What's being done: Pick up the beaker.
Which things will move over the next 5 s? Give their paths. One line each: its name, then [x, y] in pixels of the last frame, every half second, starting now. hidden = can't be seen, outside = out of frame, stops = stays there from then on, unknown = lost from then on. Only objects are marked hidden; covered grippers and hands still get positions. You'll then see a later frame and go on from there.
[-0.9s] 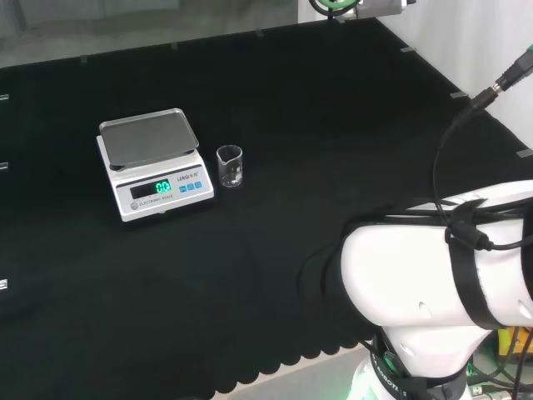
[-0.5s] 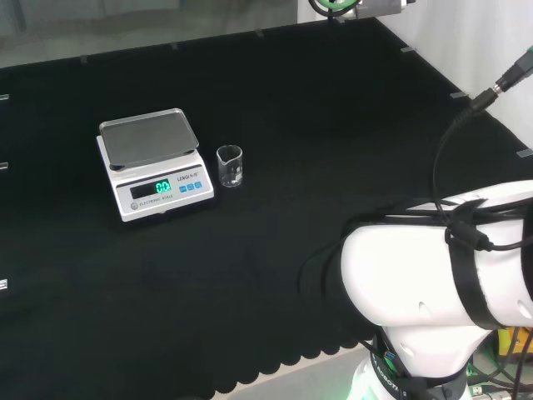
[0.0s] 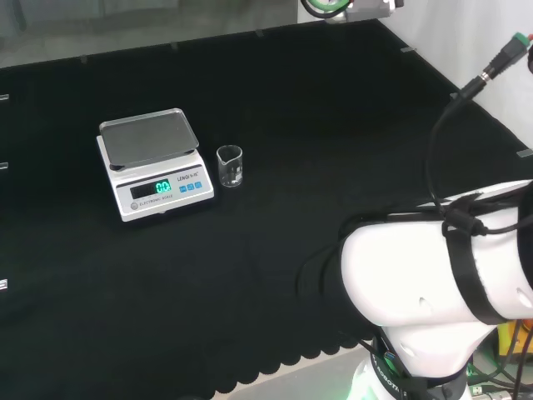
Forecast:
robot's hand: outside outside outside [236, 18] [229, 43] [224, 59] [218, 79] [212, 106] [211, 121] [214, 135] [214, 145]

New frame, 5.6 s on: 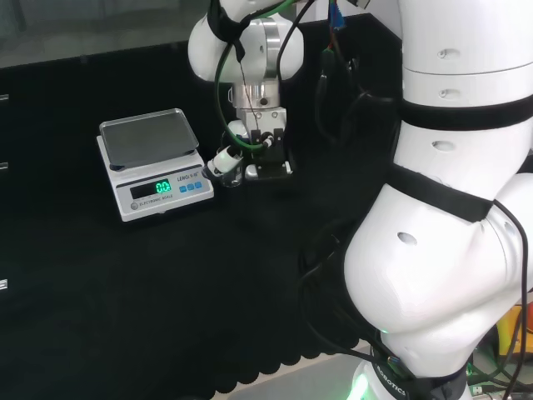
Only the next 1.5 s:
robot's hand: [215, 155] [225, 167] [230, 167] [223, 165]

